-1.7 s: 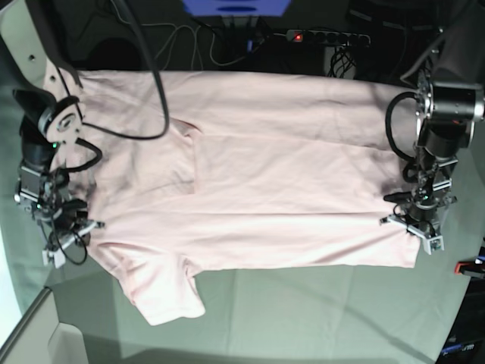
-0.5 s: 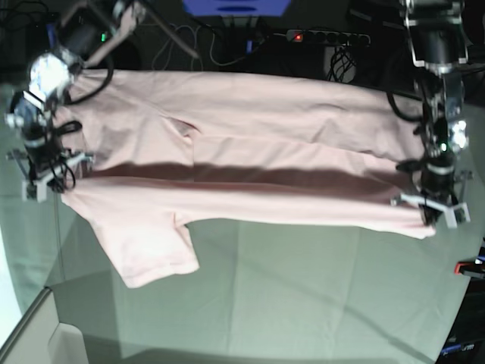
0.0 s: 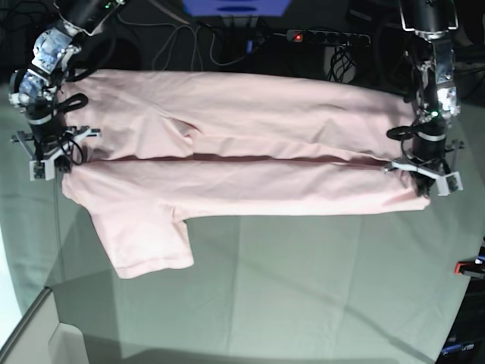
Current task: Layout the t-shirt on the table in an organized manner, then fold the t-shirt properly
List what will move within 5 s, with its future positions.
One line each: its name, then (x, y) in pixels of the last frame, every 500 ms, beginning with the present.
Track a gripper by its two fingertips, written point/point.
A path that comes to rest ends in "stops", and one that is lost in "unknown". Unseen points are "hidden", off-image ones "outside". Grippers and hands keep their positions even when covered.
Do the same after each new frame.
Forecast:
robot's left gripper: (422, 191)/(422, 191) (436, 177)/(414, 185) (465, 212)/(448, 226) (427, 198)/(409, 209) (424, 199)/(413, 205) (430, 204)/(418, 211) (431, 202)/(421, 210) (426, 205)/(419, 212) (428, 210)/(427, 211) (431, 229)/(430, 229) (433, 223)/(432, 223)
robot's right gripper: (68, 167)/(67, 167) (62, 163)/(45, 163) (59, 182)/(40, 182) (58, 180)/(39, 181) (59, 180)/(39, 181) (59, 180)/(39, 181) (59, 179)/(40, 179) (59, 175)/(39, 175) (57, 184)/(38, 184) (71, 217)/(50, 218) (90, 240)/(66, 242)

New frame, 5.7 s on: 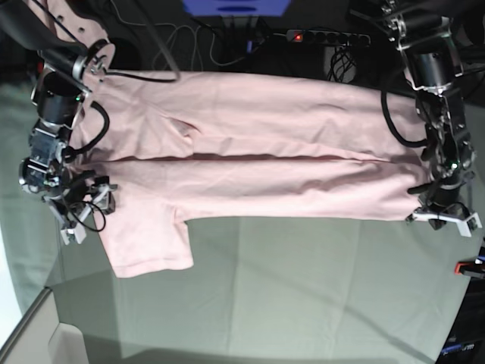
pink t-shirt: (228, 156) (238, 163) (241, 171) (247, 167) (246, 155) (242, 143) (240, 140) stops
robot's left gripper: (436, 224)/(436, 225) (440, 228)/(439, 229) (450, 258)/(449, 258) (454, 262)/(453, 262) (453, 236)/(452, 236) (455, 196)/(454, 197) (443, 167)/(442, 167) (442, 159)/(441, 160) (433, 161)/(432, 162) (434, 160)/(421, 169) (439, 151)/(426, 161)
robot's right gripper: (112, 204)/(91, 206) (93, 215)/(92, 216) (66, 258)/(64, 258) (79, 229)/(78, 229) (79, 205)/(78, 205) (82, 167)/(80, 167) (90, 133)/(88, 134) (92, 129)/(91, 129) (93, 121)/(91, 121) (91, 118)/(72, 120) (76, 174)/(53, 175)

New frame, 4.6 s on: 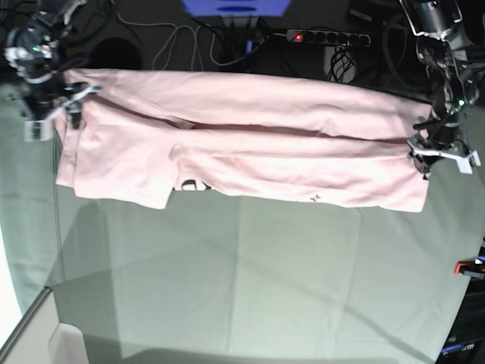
robot's left gripper: (434, 157)/(421, 167) (443, 148)/(430, 159) (441, 148)/(428, 159) (440, 150)/(427, 161) (440, 150)/(427, 161) (440, 149)/(427, 159) (440, 149)/(427, 160) (440, 149)/(427, 160) (441, 150)/(428, 161) (456, 146)/(445, 158) (456, 146)/(444, 158)
robot's right gripper: (74, 125)/(53, 124) (81, 184)/(58, 185) (85, 193)/(64, 194) (83, 190)/(81, 190) (69, 192)/(67, 192) (74, 199)/(62, 200) (88, 201)/(76, 202) (81, 197)/(81, 197) (74, 195)/(73, 195) (60, 173)/(59, 173) (64, 141)/(63, 141)

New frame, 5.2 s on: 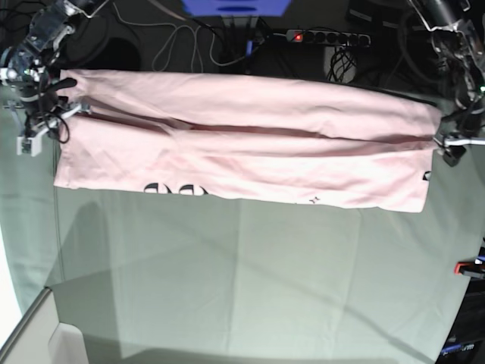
pink t-shirt: (243, 138) (243, 138) (243, 138) (243, 138) (243, 138) (242, 138) (231, 138) (212, 137) (197, 137) (192, 136) (192, 136)
robot's left gripper: (467, 142)/(450, 161) (474, 138)/(455, 160) outside/(468, 179) (444, 154)/(421, 171) (438, 157)/(414, 172) (424, 161)/(422, 162) (416, 177)/(414, 178) (308, 173)/(306, 172) (214, 155)/(212, 154) (202, 154)/(200, 152) (206, 165)/(189, 156)
robot's right gripper: (57, 132)/(56, 132) (69, 116)/(68, 116) (63, 127)/(45, 123) (62, 130)/(39, 124) stops

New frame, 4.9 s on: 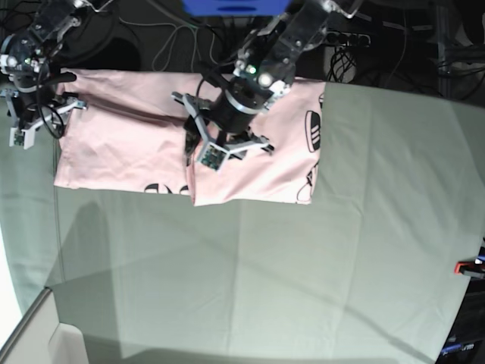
robot's left gripper: (207, 159)/(191, 150) (286, 160)/(285, 160) (209, 126)/(209, 126) (238, 135)/(238, 135) (189, 116)/(189, 116) (250, 118)/(250, 118) (291, 131)/(290, 131) stops
robot's right gripper: (62, 130)/(40, 124) (62, 131)/(39, 125) (61, 131)/(39, 126) (62, 130)/(40, 124) (63, 124)/(40, 119) (64, 140)/(37, 133) (76, 140)/(50, 135) (89, 136)/(62, 131) (86, 138)/(68, 135) (75, 138)/(74, 137) (69, 145)/(68, 145)

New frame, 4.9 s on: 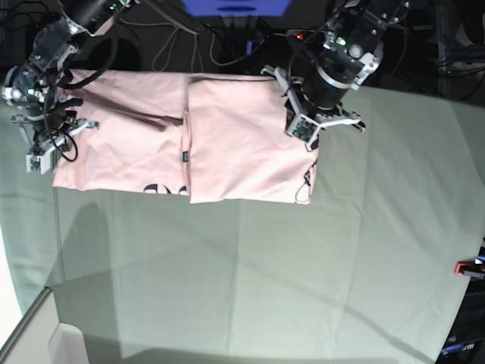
pink t-shirt: (192, 136) (211, 138) (230, 140) (245, 140) (251, 141) (254, 141) stops
robot's left gripper: (291, 132)/(290, 132) (310, 142)/(309, 141) (362, 148)/(362, 148) (422, 127)/(422, 127) (424, 119)/(424, 119) (424, 120)/(424, 120) (424, 116)/(424, 116) (416, 133)/(412, 133) (345, 124)/(319, 122) (333, 109)/(296, 108) (324, 112)/(307, 112)
robot's right gripper: (69, 145)/(68, 144) (93, 152)/(91, 153) (188, 167)/(186, 167) (271, 159)/(270, 160) (289, 180)/(288, 181) (308, 165)/(308, 166) (317, 158)/(305, 179) (271, 177)/(249, 199) (218, 149)/(202, 163) (209, 145)/(192, 157) (209, 140)/(192, 153)

